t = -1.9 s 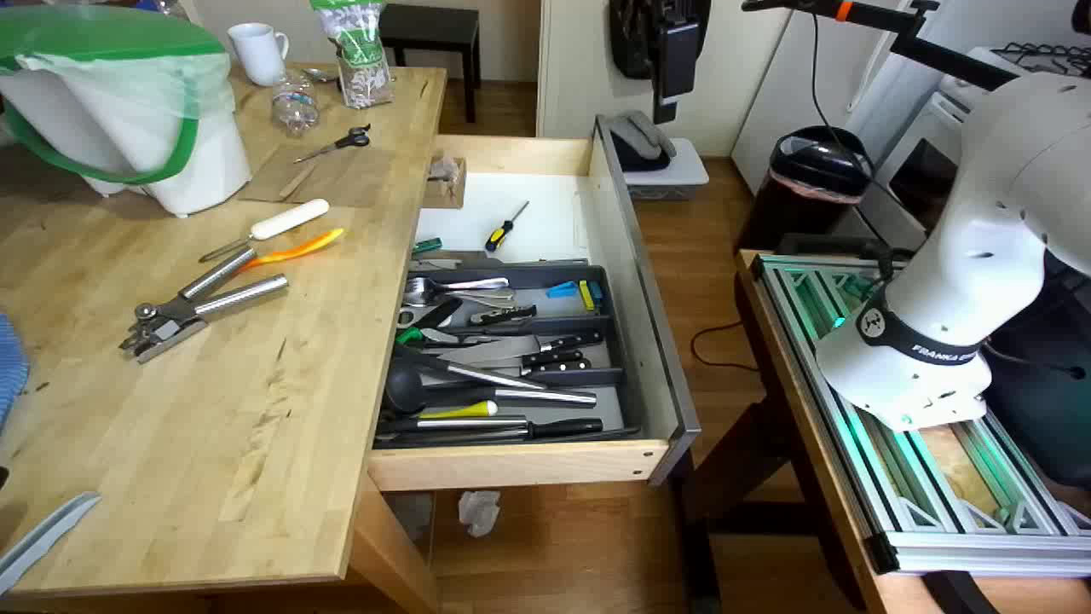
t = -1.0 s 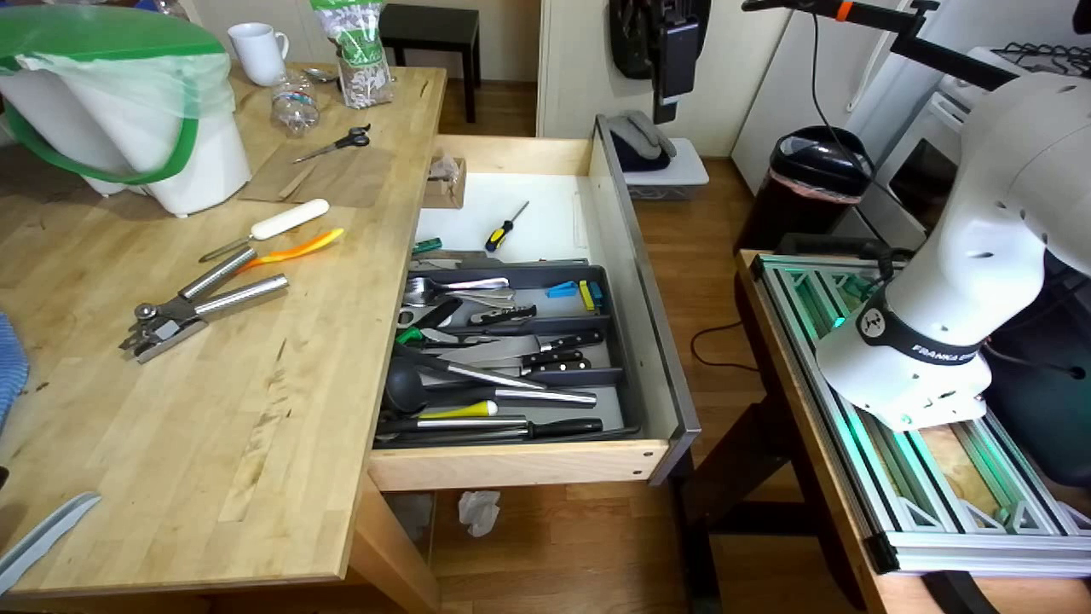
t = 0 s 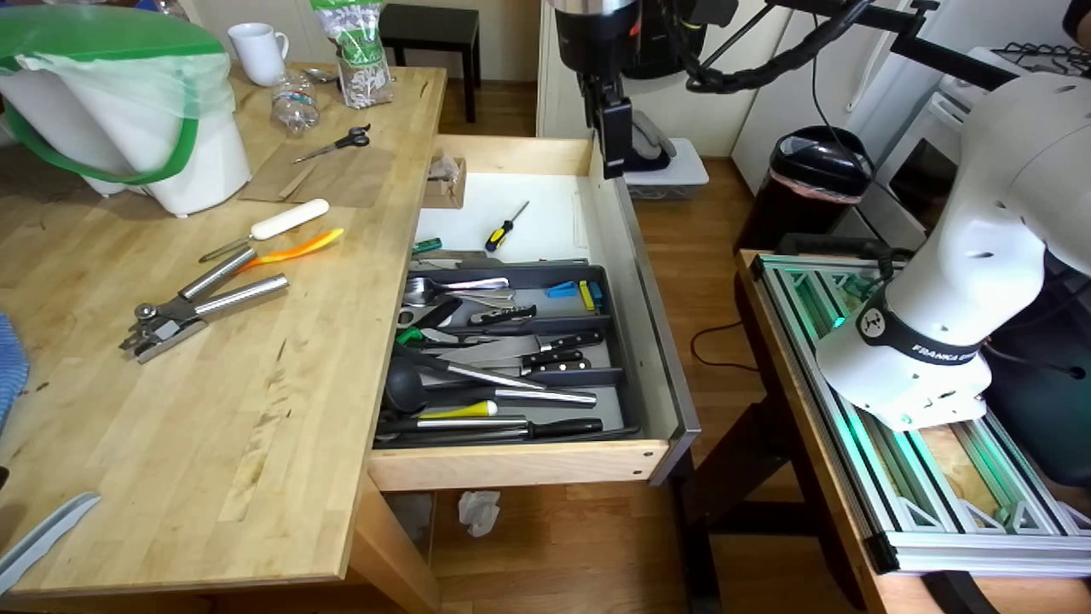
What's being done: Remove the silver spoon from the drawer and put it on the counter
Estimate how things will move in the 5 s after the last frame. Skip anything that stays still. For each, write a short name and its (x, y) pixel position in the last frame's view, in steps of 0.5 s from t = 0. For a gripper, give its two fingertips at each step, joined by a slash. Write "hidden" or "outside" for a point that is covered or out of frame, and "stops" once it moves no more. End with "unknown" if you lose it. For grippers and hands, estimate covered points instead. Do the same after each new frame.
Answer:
gripper: (595, 124)/(612, 172) (565, 165)/(579, 213) (563, 162)/(577, 209) (547, 166)/(560, 215) (495, 206)/(503, 254) (491, 260)/(500, 305) (503, 281)/(514, 321) (499, 280)/(508, 320) (486, 292)/(489, 320) (473, 314)/(475, 329) (466, 329)/(467, 339)

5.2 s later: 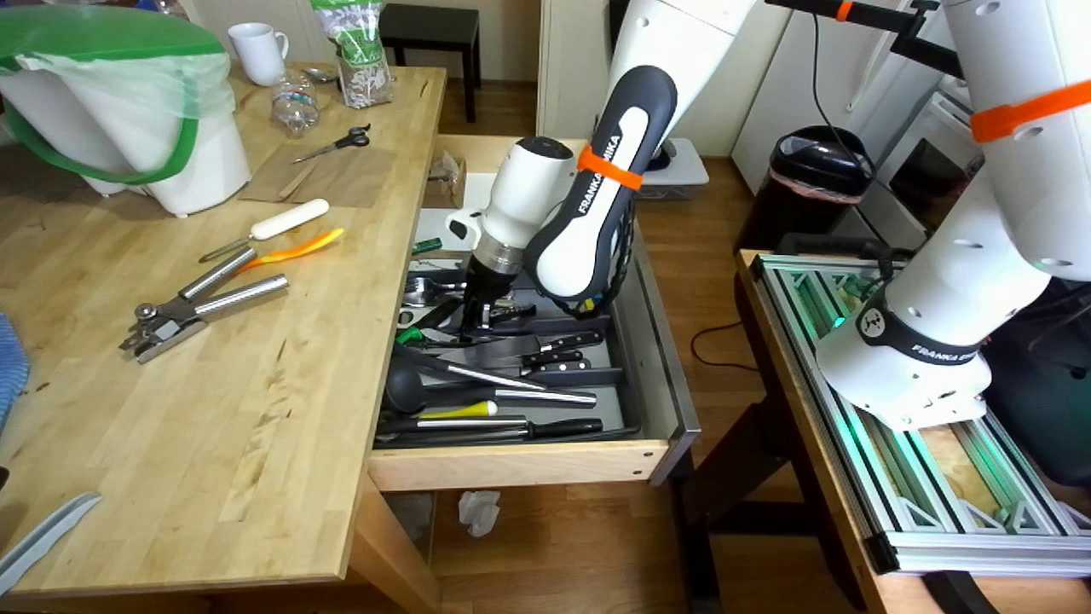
silver spoon: (467, 333) (467, 333) (467, 333) (467, 333) (467, 333) (470, 333) (473, 334) (477, 334) (482, 332) (488, 323) (490, 302)
gripper: (463, 333)/(464, 342) (462, 335)/(463, 344) (461, 338)/(462, 341) (462, 339)/(462, 342) (465, 338)/(466, 346) (467, 340)/(468, 345) (473, 340)/(474, 349) (476, 342)/(477, 345) (482, 340)/(482, 343) (494, 326)/(494, 328) (488, 300)/(488, 302)

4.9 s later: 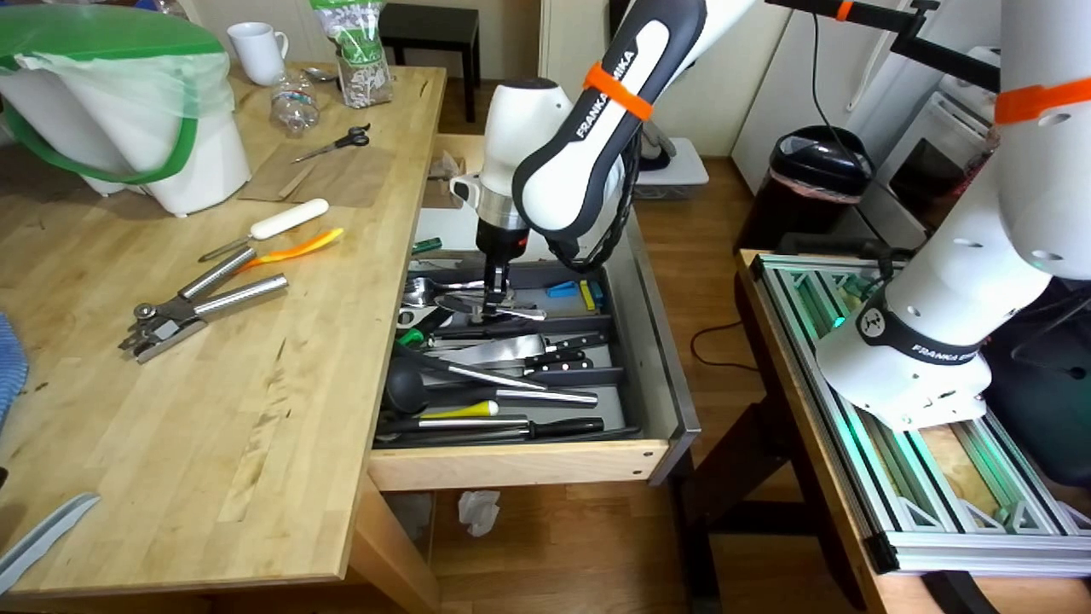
silver spoon: (488, 309) (497, 285) (476, 252) (453, 218) (434, 189) (424, 173) (394, 158) (379, 177) (361, 173) (350, 177) (347, 182)
gripper: (490, 310)/(490, 313) (501, 286)/(501, 288) (503, 246)/(504, 247) (446, 192)/(446, 194) (446, 194)/(446, 196) (427, 172)/(428, 174) (398, 155)/(398, 157) (382, 175)/(383, 177) (365, 170)/(367, 173) (353, 174)/(354, 177) (349, 180)/(352, 184)

